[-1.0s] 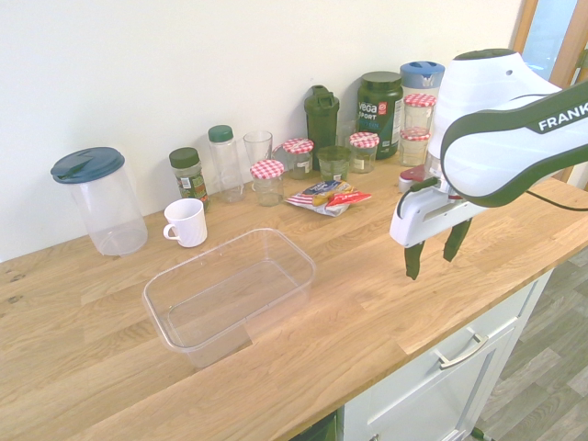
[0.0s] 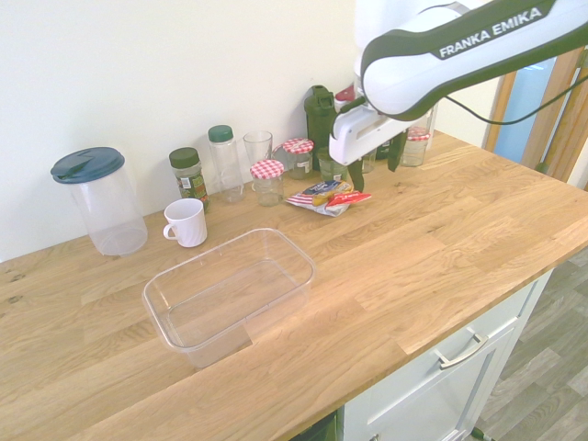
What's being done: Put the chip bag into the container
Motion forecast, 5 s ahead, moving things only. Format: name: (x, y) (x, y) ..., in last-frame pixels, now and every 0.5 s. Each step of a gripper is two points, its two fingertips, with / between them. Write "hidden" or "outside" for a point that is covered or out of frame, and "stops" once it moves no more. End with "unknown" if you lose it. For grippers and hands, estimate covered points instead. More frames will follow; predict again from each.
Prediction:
colorful chip bag: (327, 198) (327, 198) (327, 198) (327, 198) (327, 199) (327, 202) (319, 194) (306, 176) (278, 199) (247, 241) (251, 262)
robot gripper: (360, 191)/(391, 171) (326, 188)/(355, 167) (315, 207)/(341, 185) (318, 212)/(340, 190) (322, 214)/(338, 195) (326, 209)/(334, 199) (316, 196)/(324, 189) (300, 175)/(308, 169) (273, 200)/(281, 194) (243, 246)/(251, 240) (246, 266)/(255, 260)

